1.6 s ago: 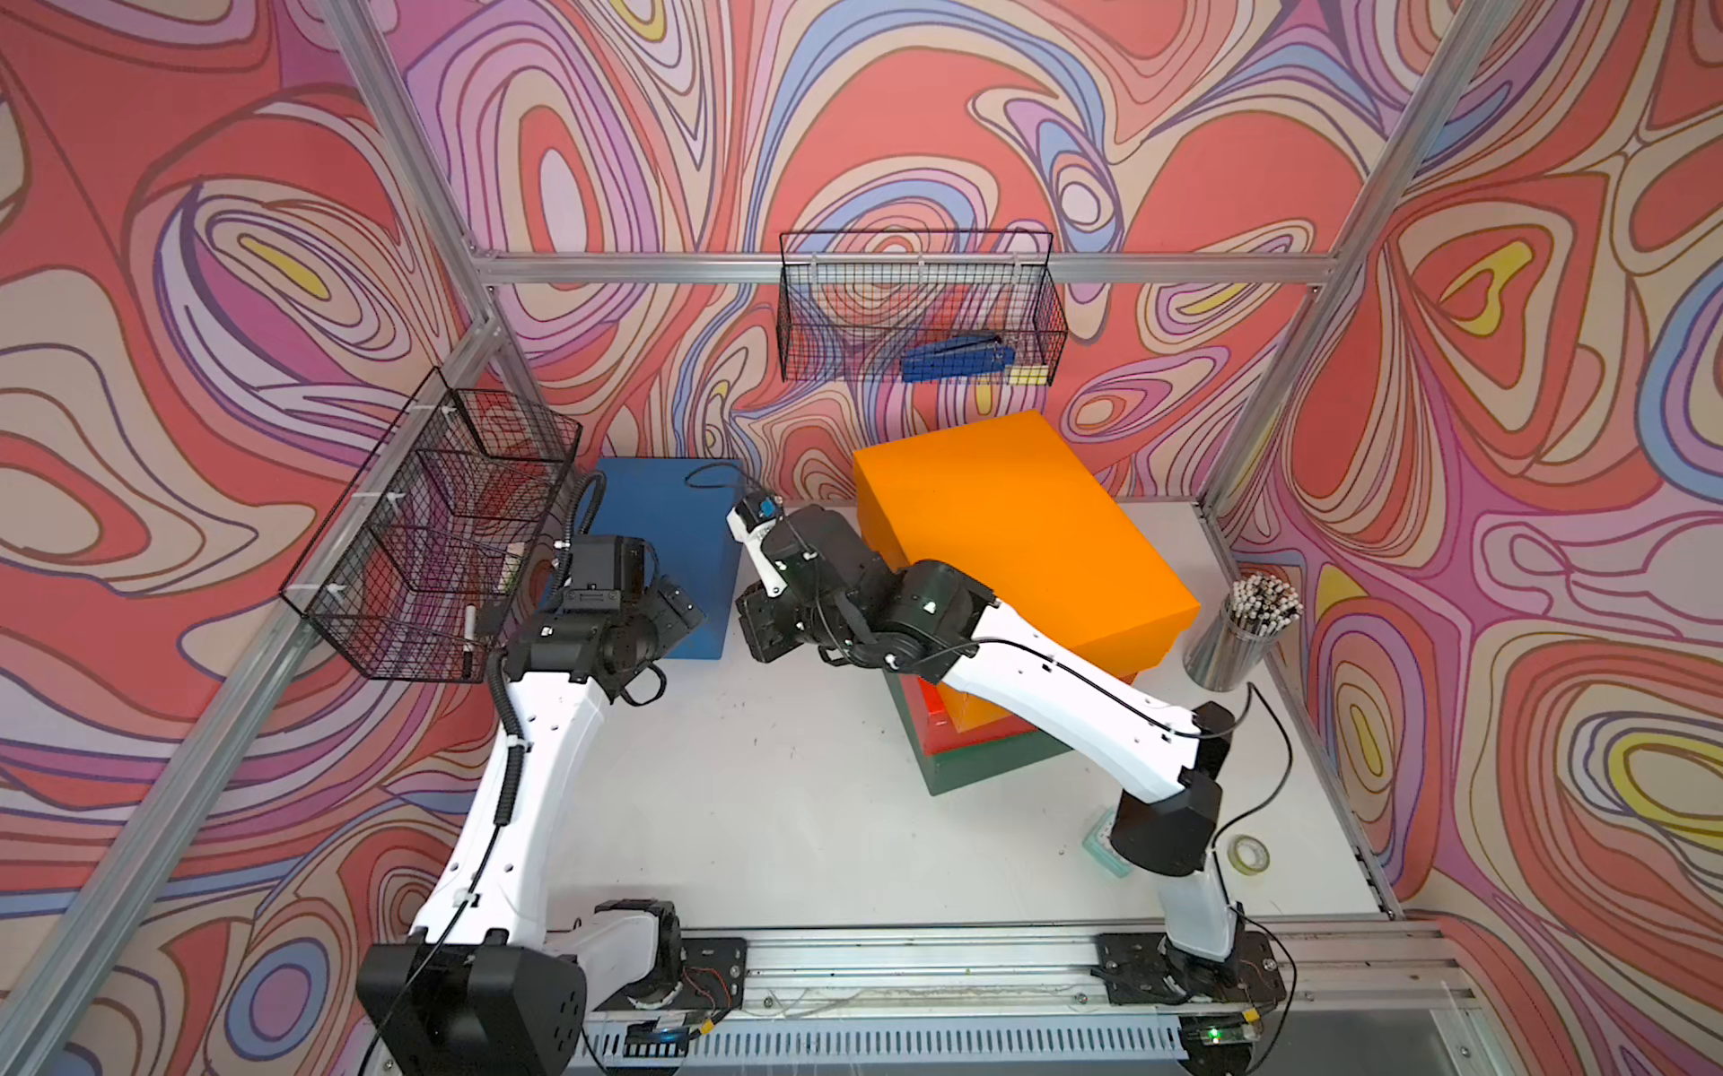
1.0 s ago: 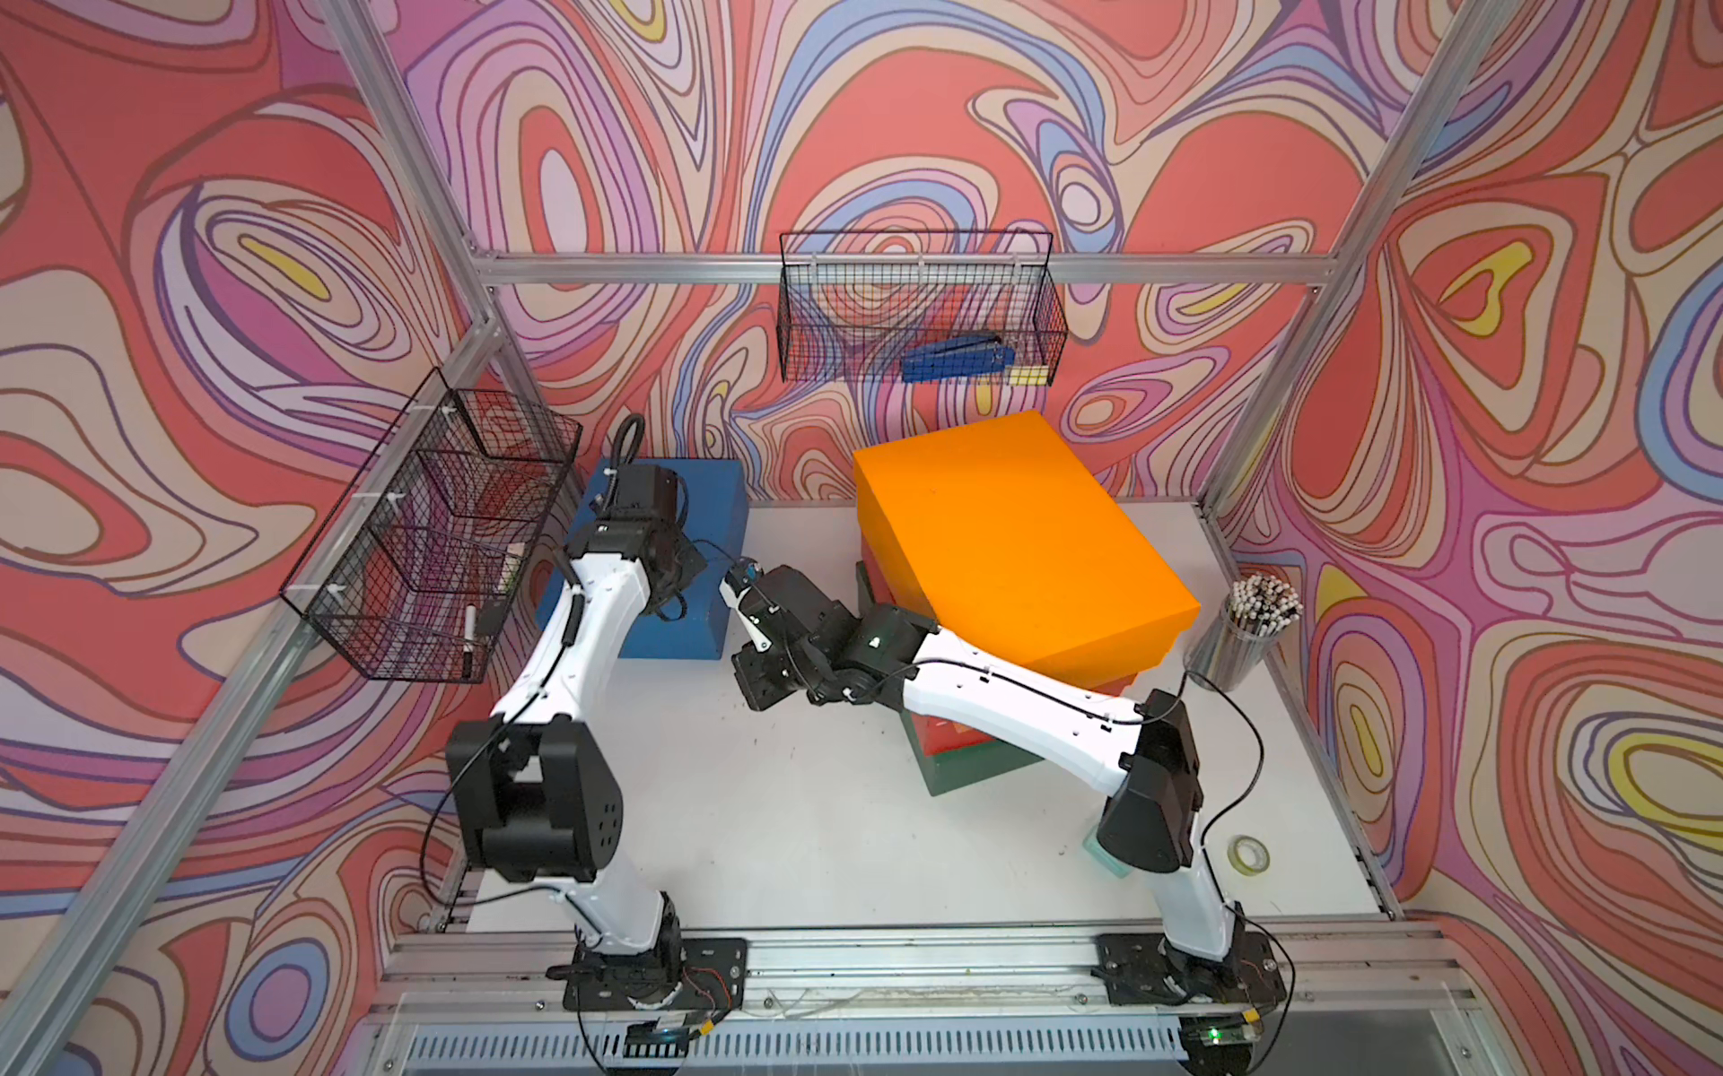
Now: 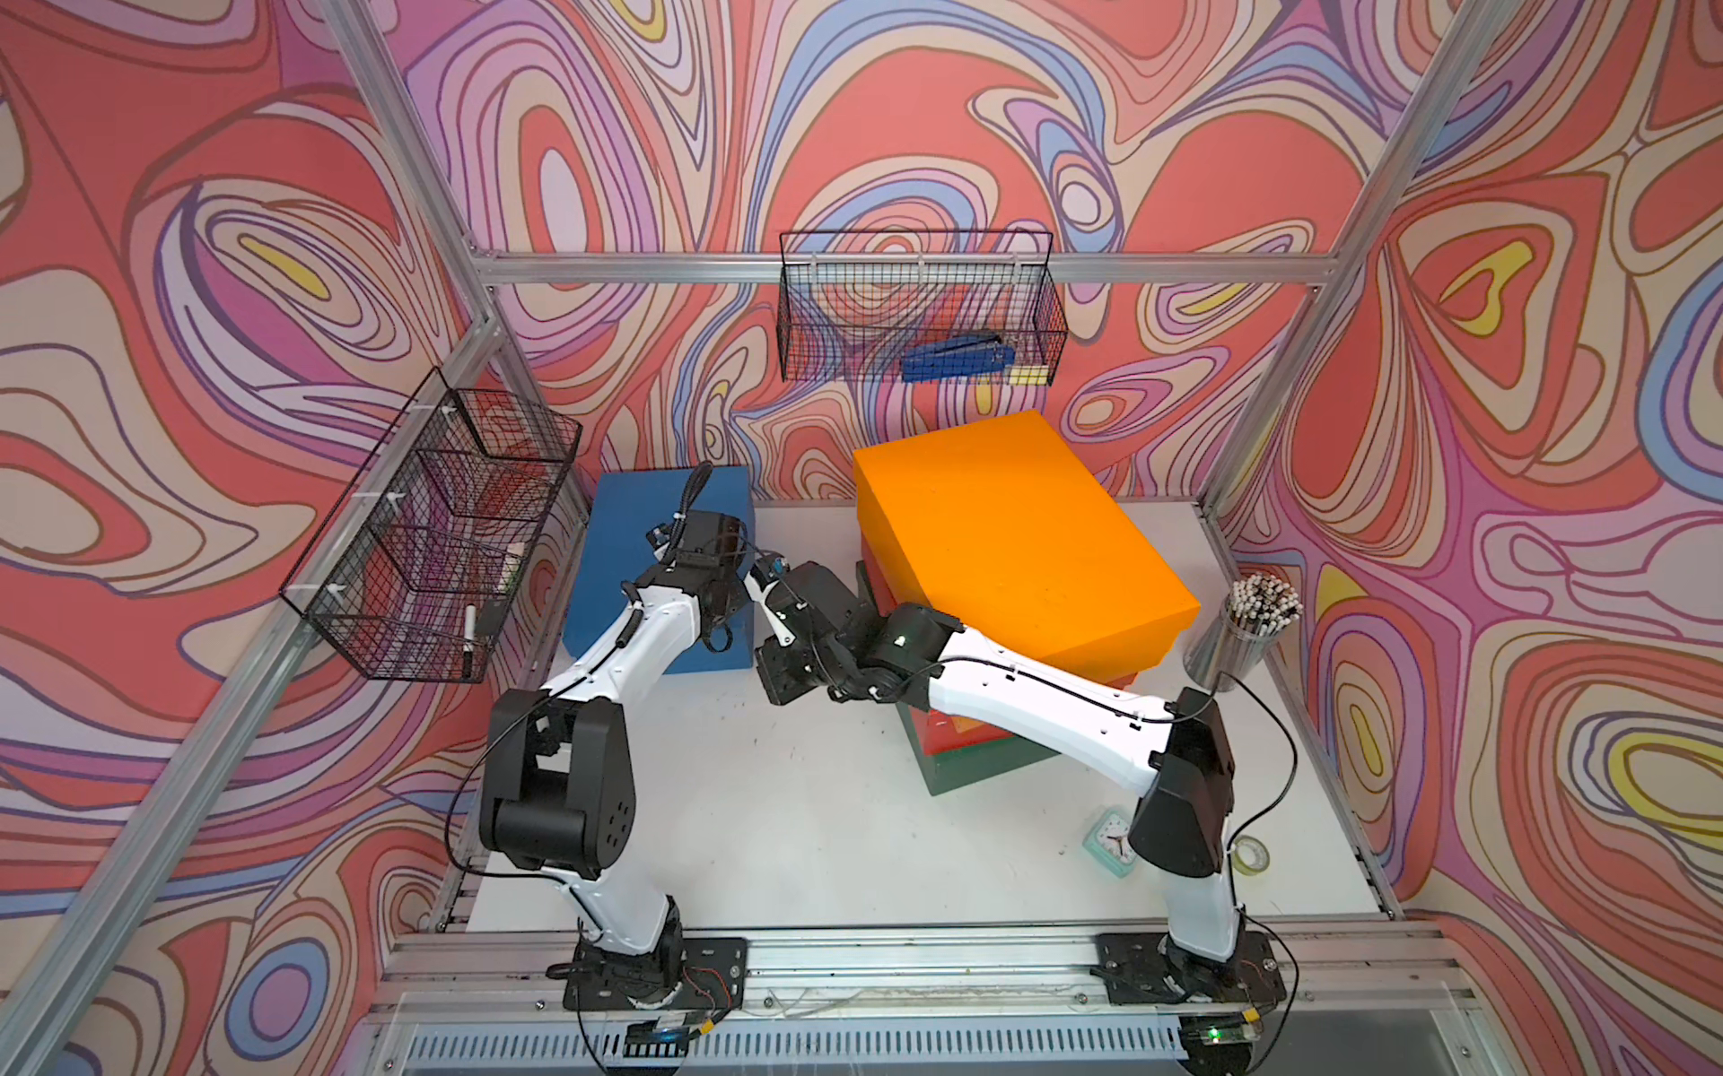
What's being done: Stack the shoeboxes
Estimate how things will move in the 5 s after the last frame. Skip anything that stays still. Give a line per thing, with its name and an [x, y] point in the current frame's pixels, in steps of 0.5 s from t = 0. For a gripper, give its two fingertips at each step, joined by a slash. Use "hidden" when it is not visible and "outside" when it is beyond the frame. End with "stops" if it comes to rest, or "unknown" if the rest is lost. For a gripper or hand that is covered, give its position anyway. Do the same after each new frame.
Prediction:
blue shoebox: [662, 570] [670, 577] [678, 585] [686, 592] [686, 605] [691, 639] [695, 694] stops
robot's left gripper: [713, 606]/[713, 606] [748, 653]/[748, 653] [702, 617]/[702, 617] [688, 568]/[688, 568] [700, 597]/[700, 597] [708, 645]/[708, 645] [658, 693]/[696, 659] [609, 740]/[673, 687] [580, 761]/[636, 702] [582, 743]/[630, 683] [551, 789]/[600, 721]
robot's right gripper: [762, 659]/[766, 657] [781, 634]/[786, 632] [773, 637]/[783, 634] [763, 640]/[774, 636] [762, 648]/[775, 643] [755, 645]/[799, 630] [730, 680]/[794, 660] [730, 735]/[798, 717] stops

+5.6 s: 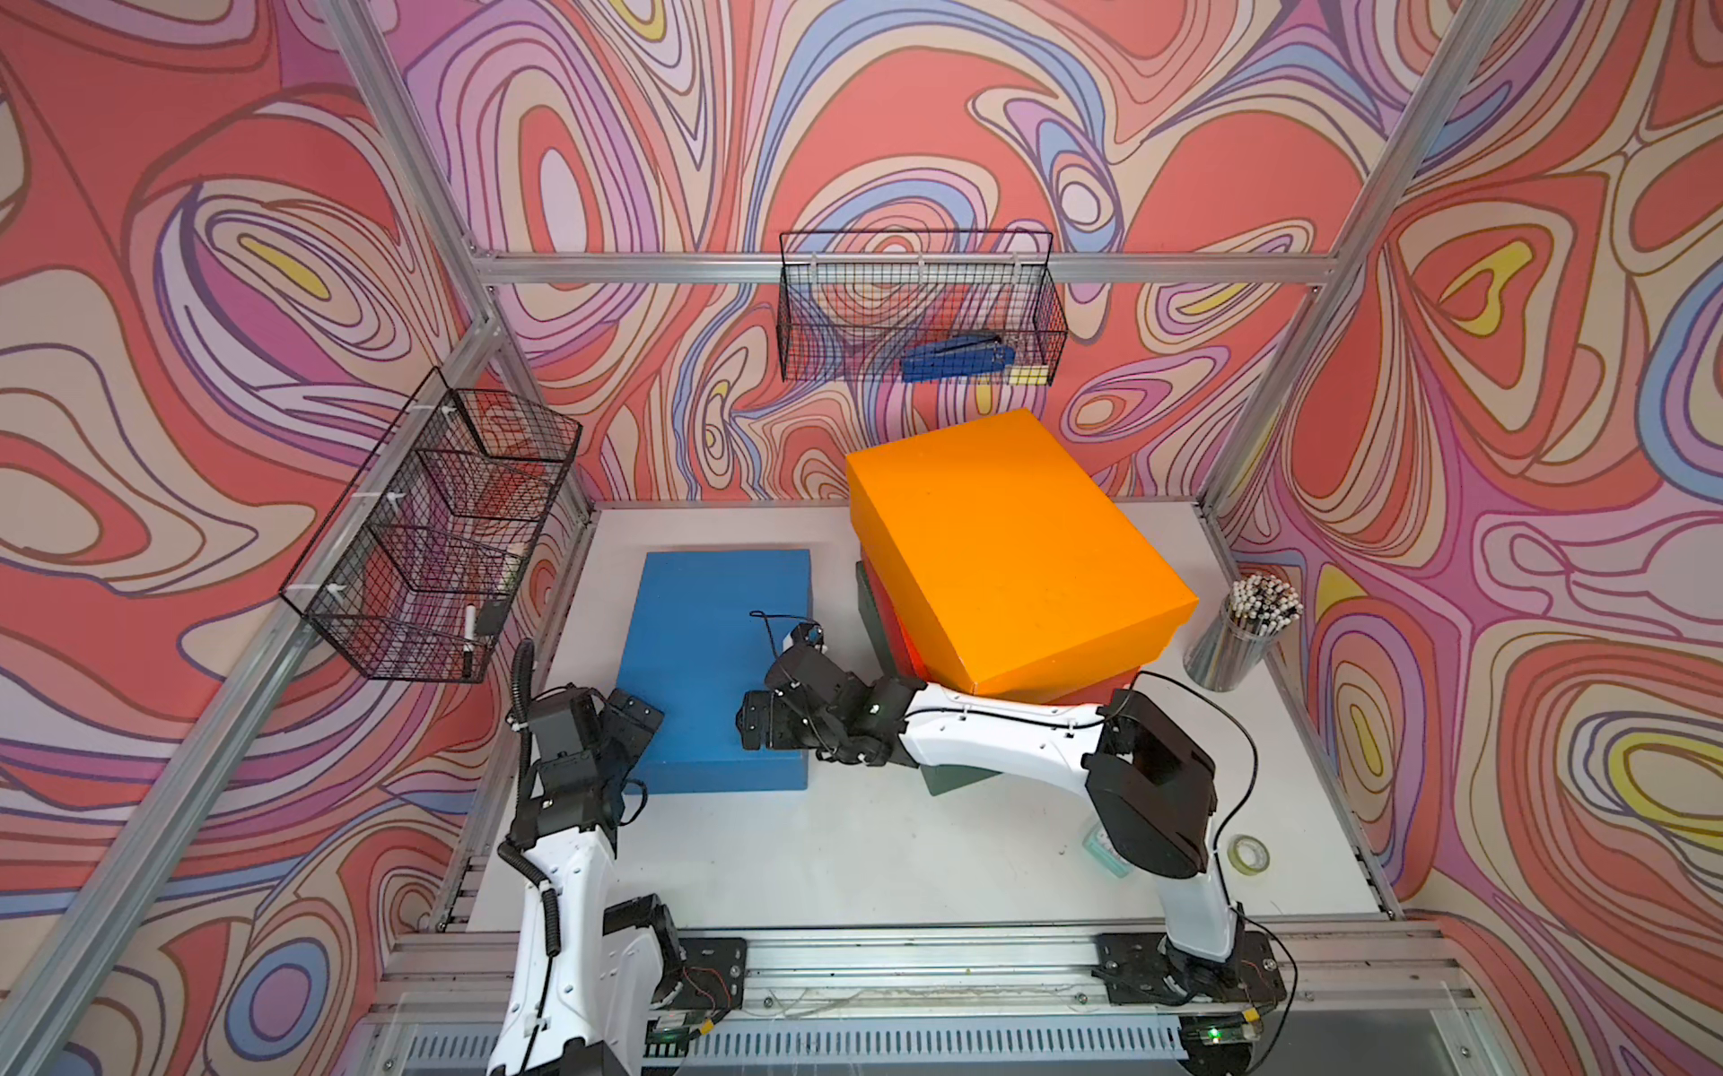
blue shoebox: [719, 670] [729, 666] [714, 669] [716, 652] [710, 651] [704, 651] [703, 654] [705, 652] [709, 631] [709, 580] [697, 511]
robot's left gripper: [604, 765]/[643, 705] [636, 770]/[672, 715] [644, 785]/[680, 726] [644, 761]/[678, 705] [643, 752]/[671, 709] [632, 750]/[657, 705] [623, 745]/[644, 703] [616, 737]/[635, 698] [613, 702]/[632, 665] [616, 651]/[638, 614] [596, 606]/[626, 571]
robot's right gripper: [740, 719]/[803, 719] [759, 705]/[821, 709] [762, 697]/[824, 703] [756, 681]/[816, 689] [757, 678]/[811, 684] [750, 669]/[801, 672] [747, 657]/[798, 656] [748, 646]/[797, 644] [752, 609]/[804, 604] [765, 560]/[819, 555] [770, 527]/[826, 522]

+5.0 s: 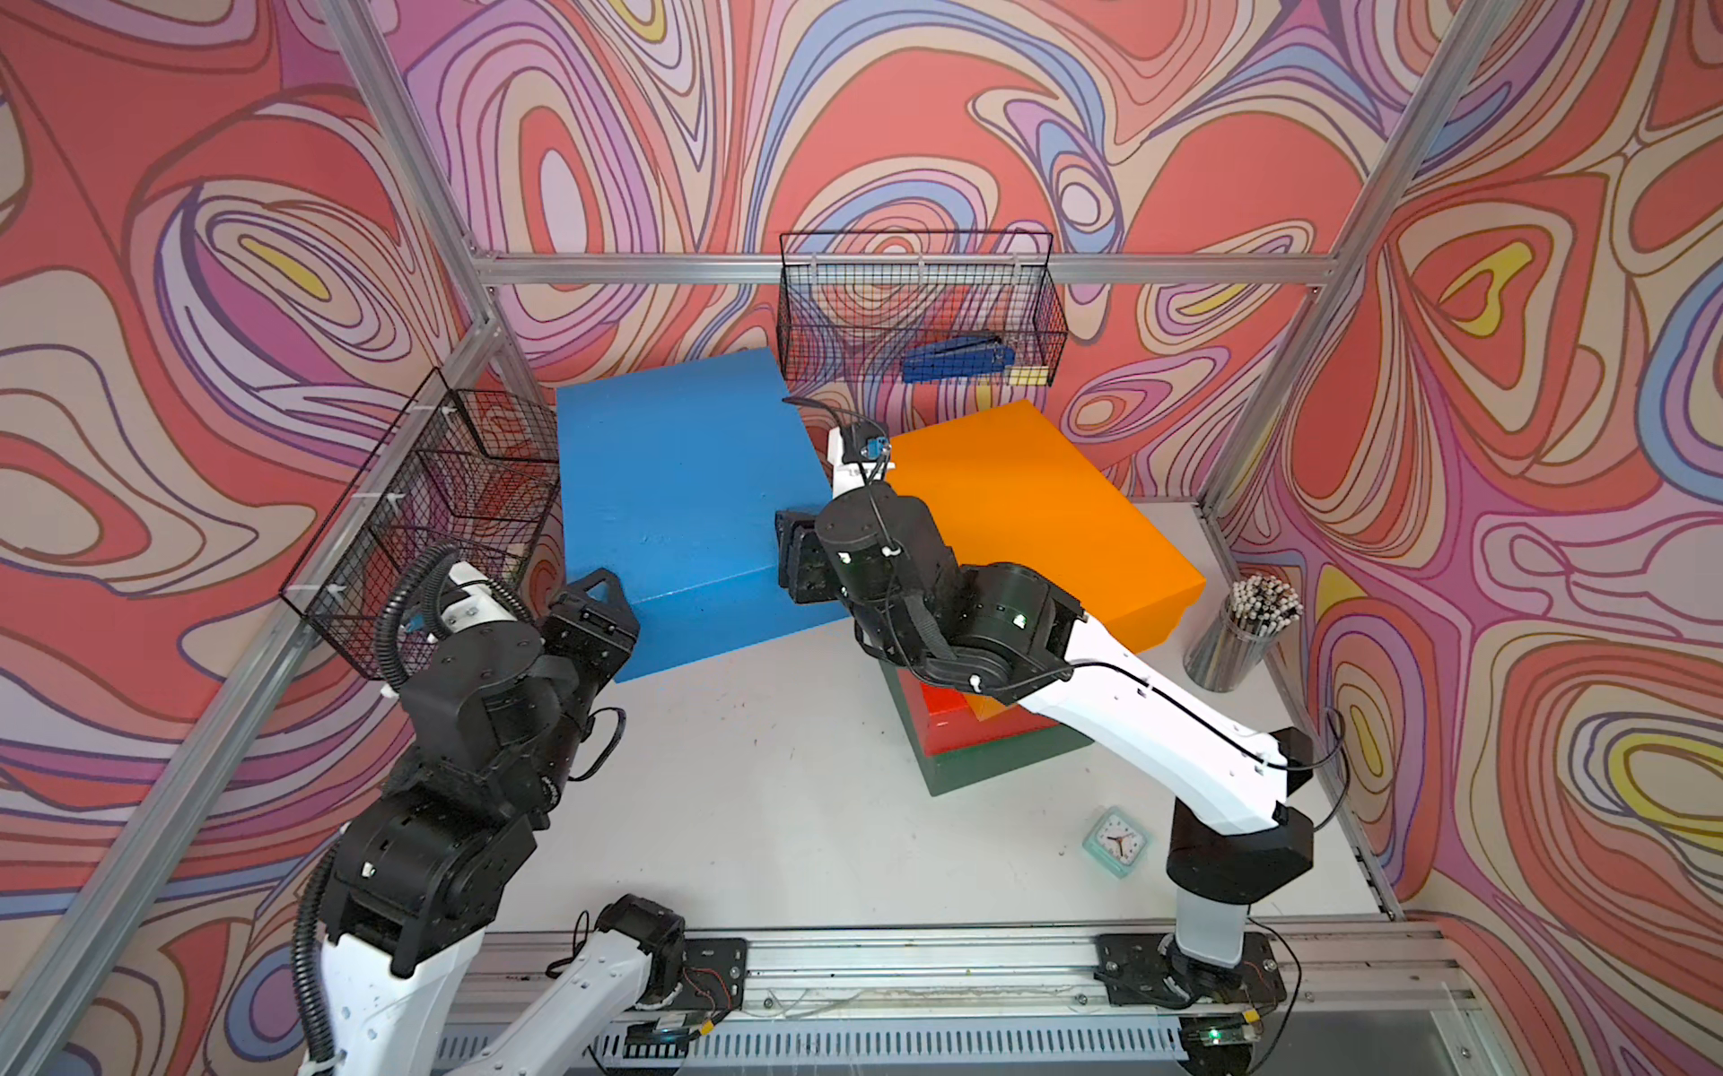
blue shoebox: [697, 511] [711, 482] [818, 414] [899, 430] [980, 445] [1042, 458] [1027, 462] [1013, 465] [1004, 471] [1015, 484] [1020, 487]
robot's left gripper: [596, 606]/[626, 571] [599, 584]/[632, 554] [685, 504]/[725, 482] [784, 459]/[825, 439] [867, 478]/[904, 459] [910, 534]/[945, 517] [927, 554]/[963, 538] [942, 578]/[1016, 562] [963, 589]/[1051, 579] [956, 611]/[1046, 614] [929, 599]/[1016, 600]
robot's right gripper: [770, 527]/[826, 522] [789, 519]/[848, 515] [900, 486]/[956, 491] [1012, 500]/[1059, 510] [1098, 524]/[1140, 535] [1139, 521]/[1178, 531] [1148, 488]/[1184, 498] [1141, 439]/[1167, 449] [1131, 444]/[1184, 464] [1144, 469]/[1208, 487] [1186, 478]/[1259, 502]

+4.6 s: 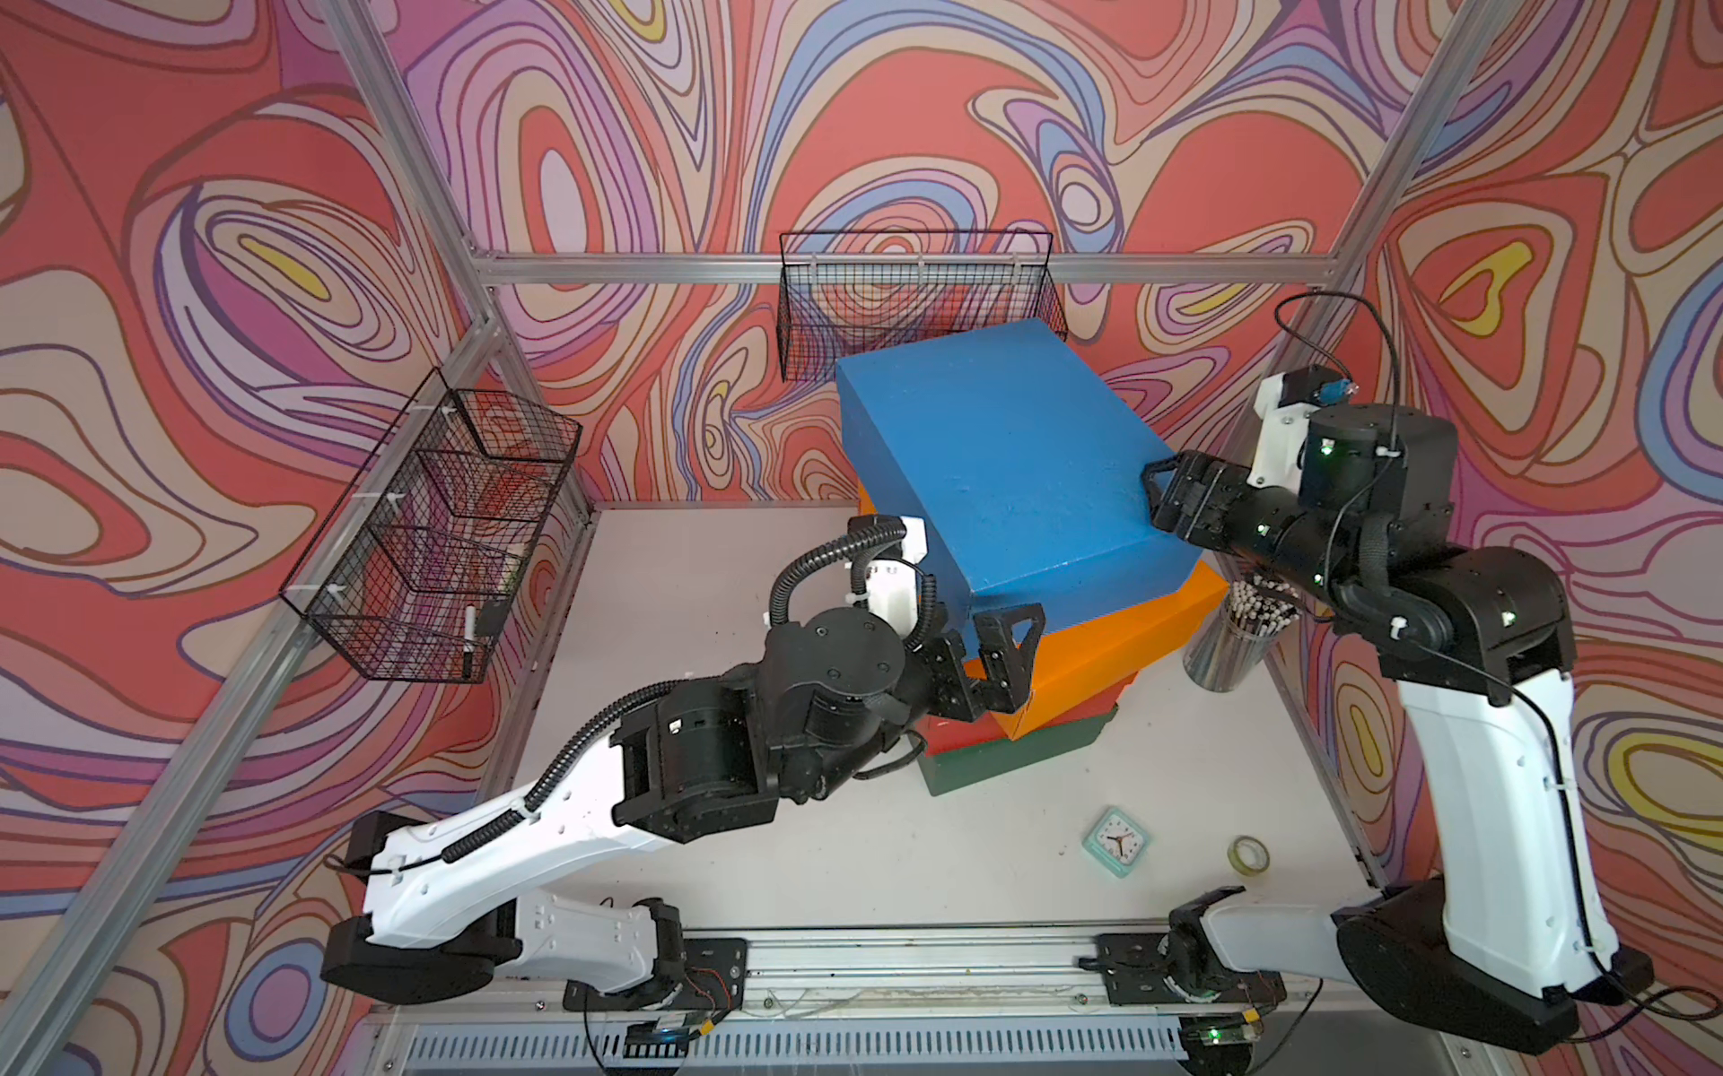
blue shoebox: [1018, 487] [1020, 487] [1020, 487] [1020, 487] [1020, 487] [1020, 487] [1010, 487] [961, 490] [946, 490] [930, 492] [915, 503]
orange shoebox: [1034, 586] [1034, 586] [1034, 586] [1034, 586] [1034, 586] [1034, 586] [1026, 587] [988, 592] [973, 592] [959, 596] [950, 611]
red shoebox: [991, 632] [991, 632] [991, 632] [991, 632] [991, 632] [991, 632] [982, 633] [940, 635] [922, 635] [905, 637] [896, 646]
green shoebox: [977, 670] [977, 670] [977, 670] [977, 670] [977, 670] [977, 670] [971, 670] [937, 672] [920, 672] [905, 675] [896, 683]
robot's left gripper: [953, 609]/[1042, 613] [905, 592]/[991, 591] [851, 577]/[904, 569] [810, 586]/[810, 586] [808, 615]/[808, 615] [823, 633]/[823, 633] [840, 636]/[840, 636] [825, 642]/[825, 642] [817, 636]/[817, 636] [818, 647]/[818, 647] [801, 669]/[801, 669]
robot's right gripper: [1149, 472]/[1216, 491] [1201, 490]/[1274, 515] [1249, 579]/[1291, 599] [1204, 683]/[1205, 684] [1163, 734]/[1164, 734] [1152, 726]/[1153, 726] [1102, 687]/[1102, 688] [1038, 698]/[1039, 699] [1042, 635]/[1043, 636] [986, 654]/[986, 655] [979, 667]/[979, 667]

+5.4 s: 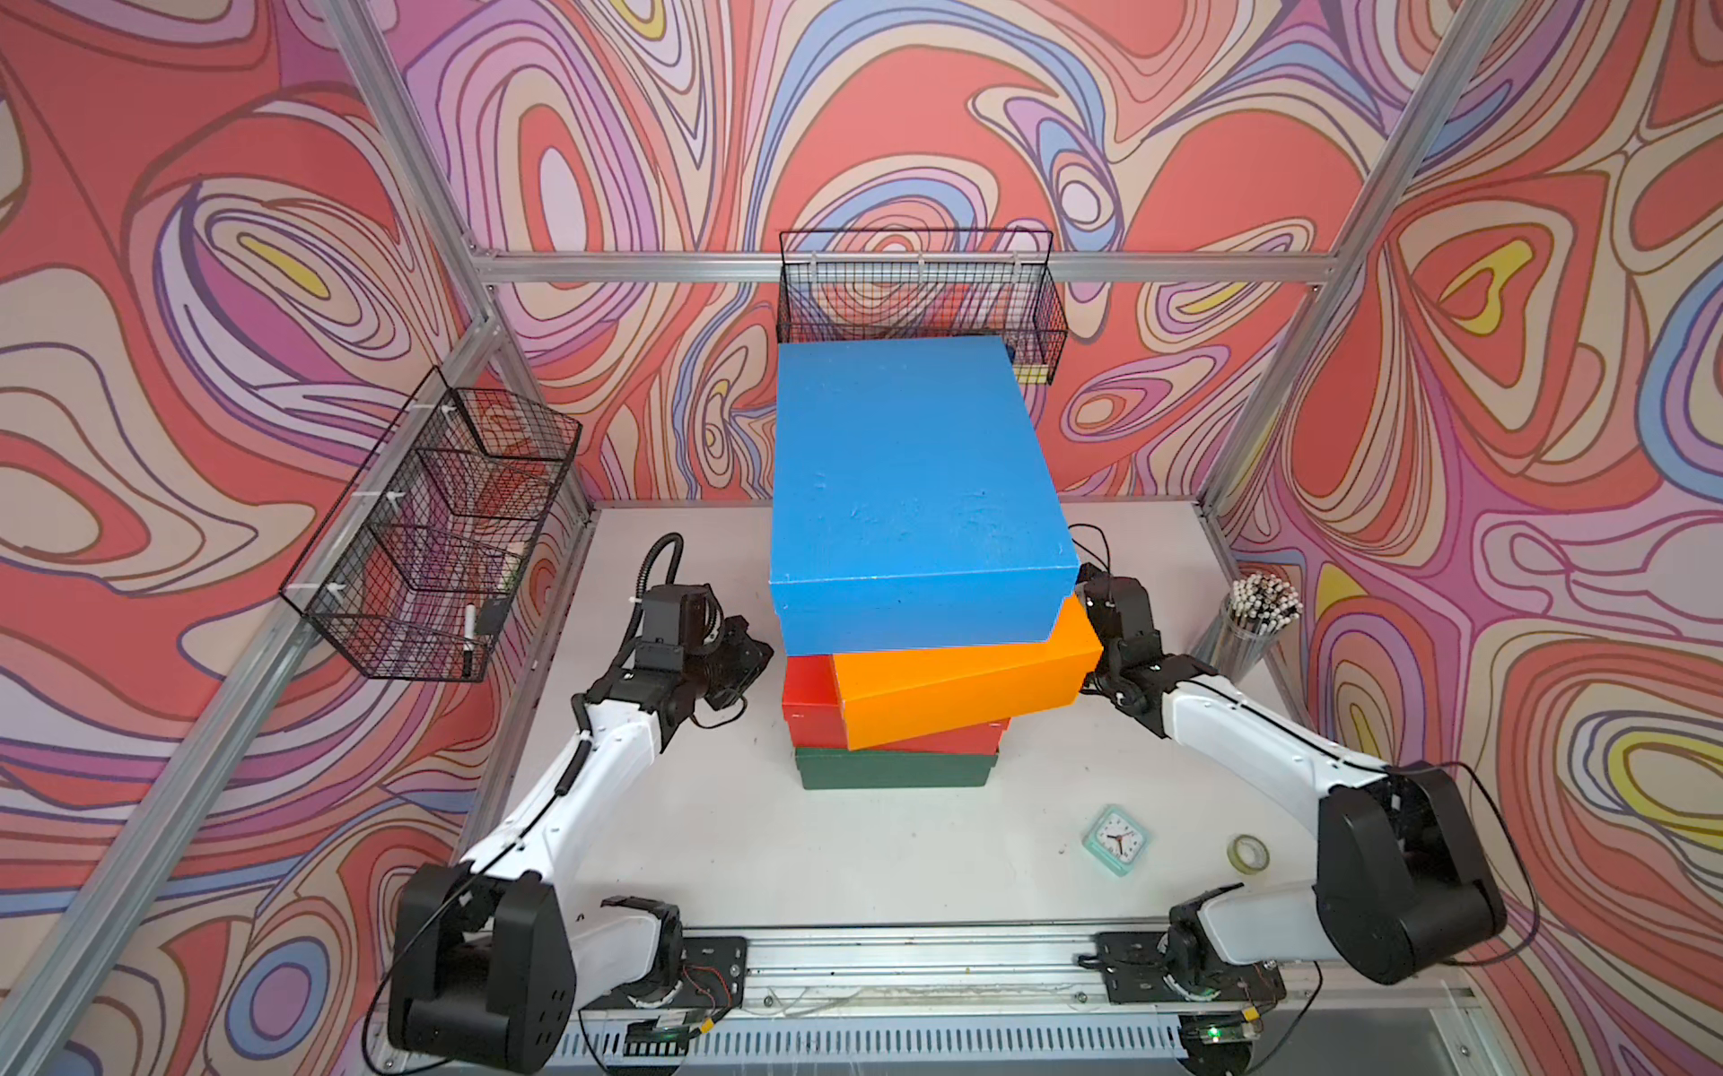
orange shoebox: [950, 611] [950, 611] [951, 611] [954, 611] [944, 613] [940, 613] [940, 613] [927, 605] [916, 592] stops
robot's left gripper: [770, 651]/[770, 651] [767, 678]/[767, 678] [786, 686]/[786, 686] [793, 681]/[793, 681] [752, 665]/[758, 659] [743, 652]/[769, 633] [777, 628]/[801, 610] [782, 602]/[805, 583] [778, 592]/[800, 573] stops
robot's right gripper: [1014, 638]/[1014, 638] [996, 634]/[997, 634] [993, 629]/[993, 629] [994, 628]/[994, 628] [1023, 626]/[1023, 627] [1073, 640]/[1074, 641] [1055, 661]/[1055, 661] [1030, 650]/[1030, 650] [1018, 622]/[1019, 622] stops

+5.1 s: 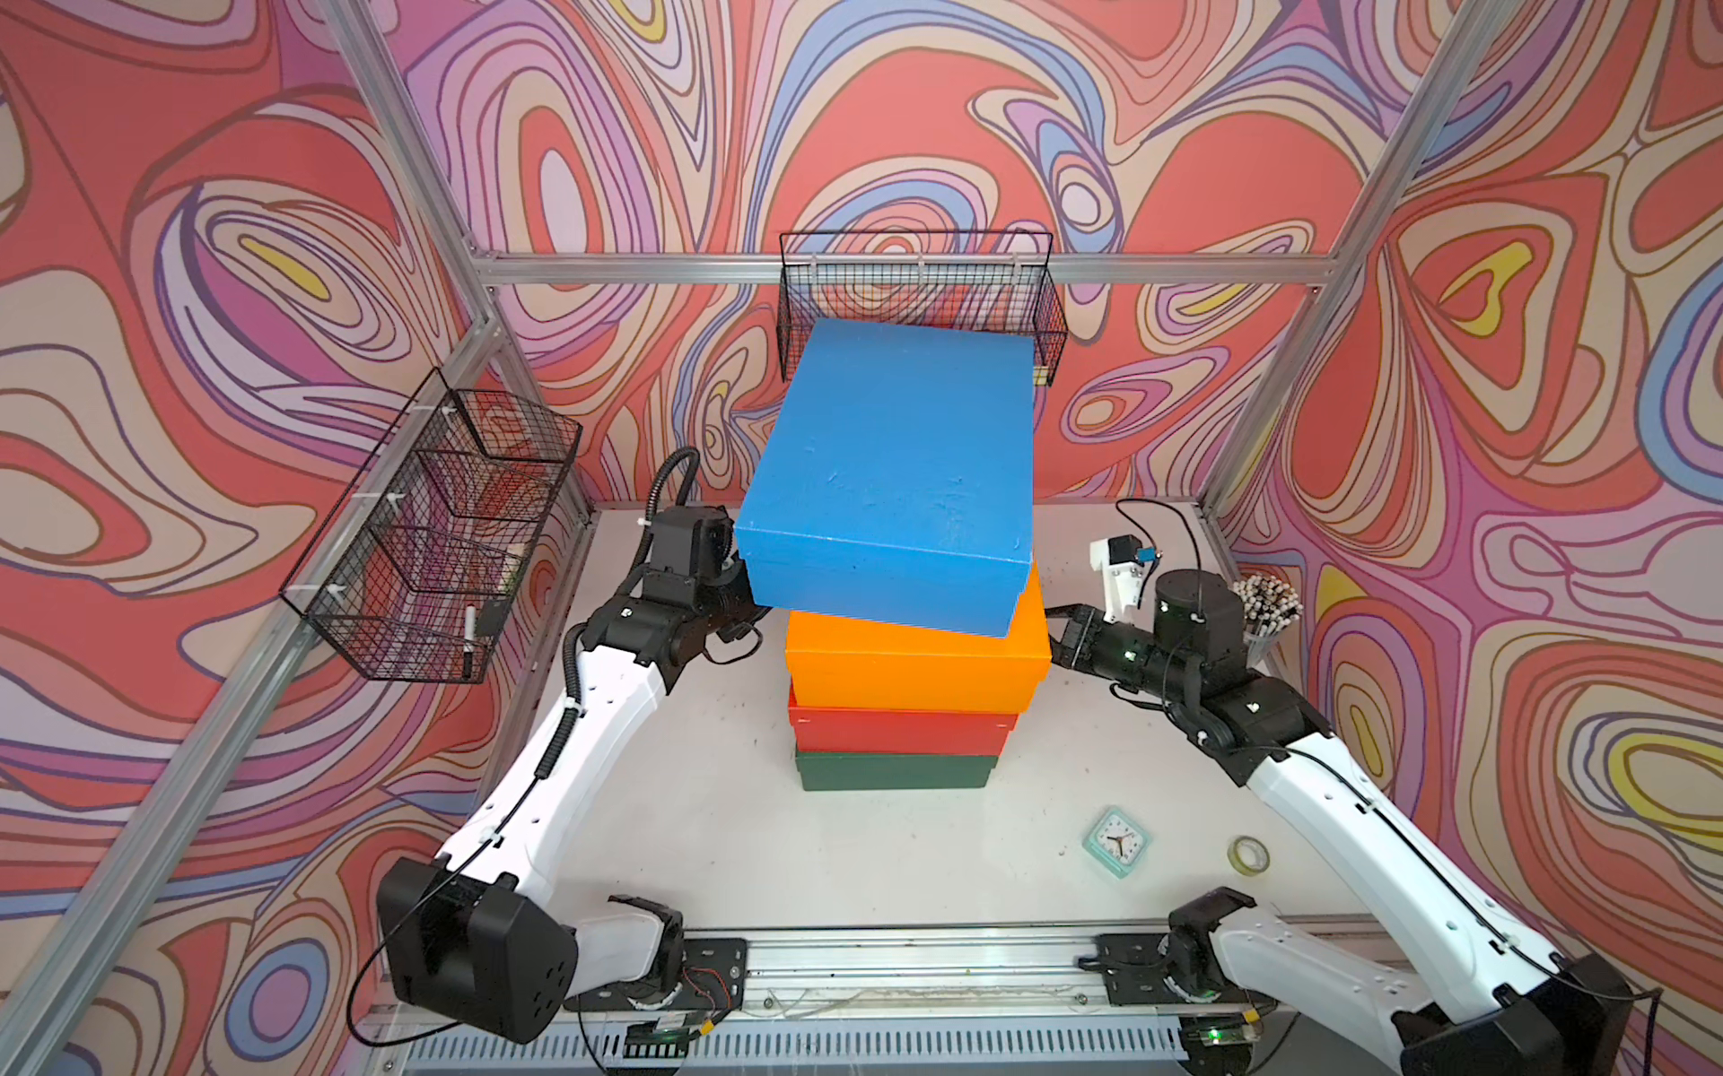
robot's left gripper: [768, 593]/[798, 562] [741, 630]/[765, 607] [759, 660]/[759, 660] [766, 647]/[766, 647] [790, 658]/[790, 658] [795, 629]/[795, 629] [758, 586]/[759, 585] [748, 583]/[749, 582] [768, 582]/[770, 580] [784, 558]/[786, 556] [777, 551]/[779, 549]
robot's right gripper: [1024, 616]/[1025, 617] [1021, 640]/[1022, 640] [1019, 664]/[1020, 665] [998, 627]/[999, 628] [974, 598]/[974, 598] [977, 598]/[977, 598] [1017, 554]/[1017, 555] [981, 533]/[982, 534] stops

